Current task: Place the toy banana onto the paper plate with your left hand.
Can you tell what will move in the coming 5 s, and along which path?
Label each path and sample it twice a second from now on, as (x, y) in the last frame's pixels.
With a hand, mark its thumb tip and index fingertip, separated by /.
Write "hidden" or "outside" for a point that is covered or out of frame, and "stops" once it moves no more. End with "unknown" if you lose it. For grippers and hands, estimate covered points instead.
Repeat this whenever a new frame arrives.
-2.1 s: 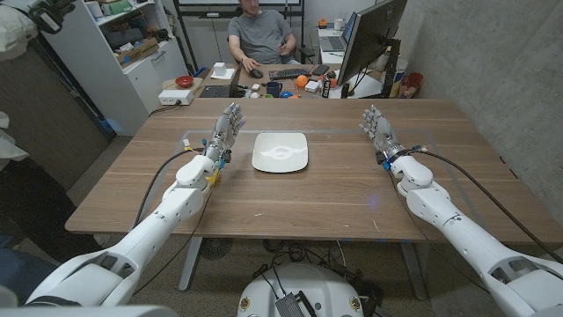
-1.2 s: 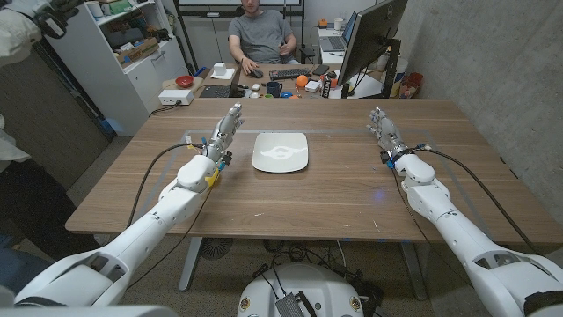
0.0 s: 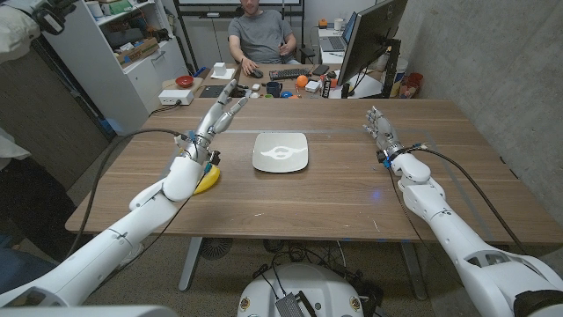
left robot hand: (247, 98)/(235, 80) (247, 99)/(231, 72) (253, 112)/(238, 79) (238, 118)/(220, 85) (223, 124)/(202, 91) (216, 132)/(196, 100) (216, 142)/(199, 112) (219, 153)/(204, 124) (223, 165)/(209, 135) (219, 177)/(207, 147) (214, 184)/(204, 156)

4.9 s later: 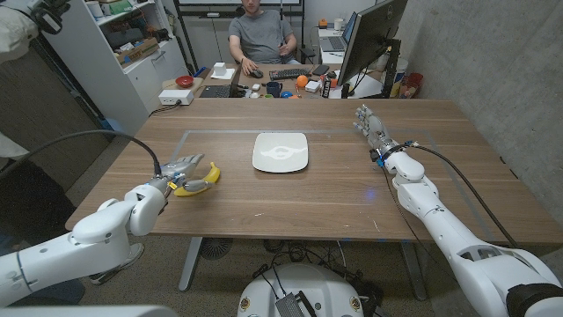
yellow toy banana: (201, 183) (201, 183) (201, 183) (200, 183) (199, 182) (199, 181) (198, 182) (197, 184) (195, 177) (193, 170) (192, 163)
left robot hand: (215, 184)/(204, 155) (213, 186)/(205, 158) (212, 187)/(205, 162) (211, 187)/(205, 165) (211, 180)/(203, 165) (210, 176)/(201, 164) (210, 178)/(201, 166) (212, 179)/(199, 168) (210, 173)/(198, 161) (209, 166)/(196, 154) (208, 159)/(196, 147)

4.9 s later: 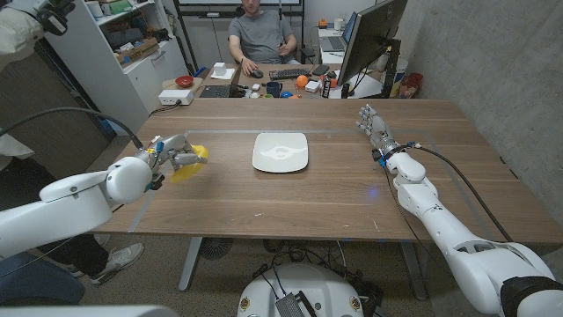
yellow toy banana: (191, 165) (195, 155) (202, 147) (212, 140) (223, 132) (236, 128) (249, 126) (263, 128) (273, 133) (275, 141) (276, 146)
left robot hand: (208, 161)/(195, 149) (210, 152)/(198, 141) (217, 145)/(206, 135) (227, 139)/(216, 128) (238, 132)/(226, 122) (250, 130)/(240, 118) (262, 129)/(253, 118) (276, 132)/(267, 120) (284, 137)/(276, 125) (286, 146)/(279, 132) (287, 151)/(281, 136)
right robot hand: (362, 111)/(367, 104) (362, 110)/(368, 103) (364, 109)/(370, 102) (365, 106)/(371, 99) (365, 103)/(373, 96) (364, 101)/(372, 93) stops

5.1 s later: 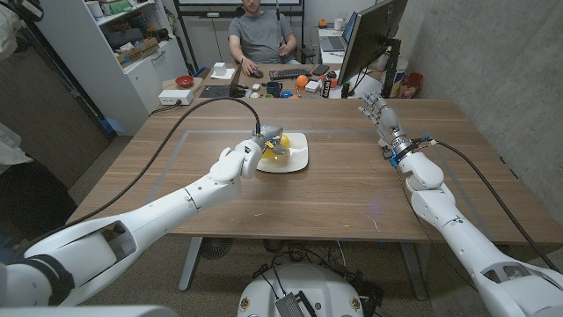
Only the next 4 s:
left robot hand: (287, 152)/(281, 137) (287, 154)/(284, 136) (287, 155)/(286, 135) (289, 158)/(287, 136) (291, 161)/(287, 137) (293, 164)/(287, 139) (294, 156)/(283, 131) (294, 145)/(280, 119) (294, 132)/(278, 111)

